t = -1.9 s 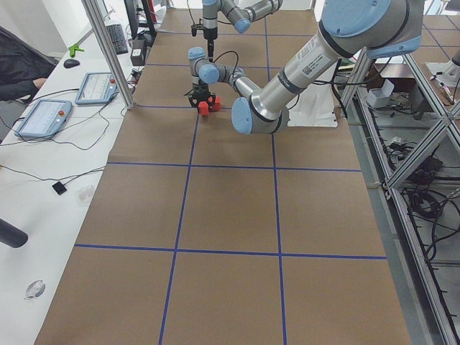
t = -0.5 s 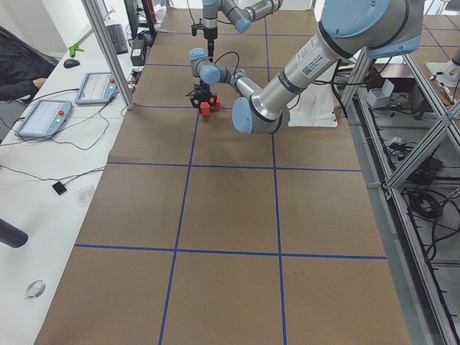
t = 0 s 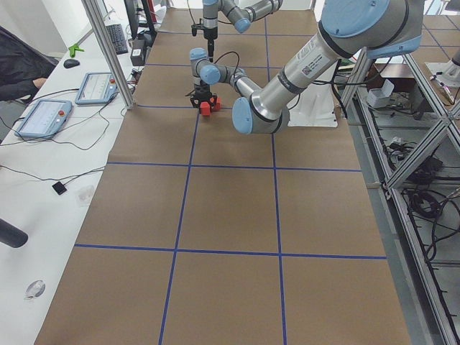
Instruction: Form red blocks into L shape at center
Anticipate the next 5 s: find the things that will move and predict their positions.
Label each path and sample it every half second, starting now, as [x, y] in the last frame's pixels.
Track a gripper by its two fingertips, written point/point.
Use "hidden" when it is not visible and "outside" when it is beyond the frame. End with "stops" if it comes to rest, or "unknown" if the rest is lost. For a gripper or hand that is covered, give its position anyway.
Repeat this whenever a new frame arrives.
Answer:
robot's left gripper: [211, 112]/[201, 113] [211, 112]/[201, 113] [214, 110]/[200, 112] [213, 107]/[198, 108] [207, 105]/[191, 102] [204, 132]/[194, 121] [199, 166]/[197, 150] [191, 212]/[195, 191] [195, 236]/[202, 212] [203, 247]/[209, 221] [204, 247]/[208, 221]
robot's right gripper: [212, 62]/[212, 55] [212, 62]/[212, 55] [211, 62]/[211, 55] [211, 61]/[211, 54] [207, 55]/[207, 48] [203, 38]/[202, 31] [206, 19]/[205, 12] [211, 8]/[210, 2] [218, 8]/[218, 2] [225, 8]/[225, 3] [228, 6]/[228, 1]

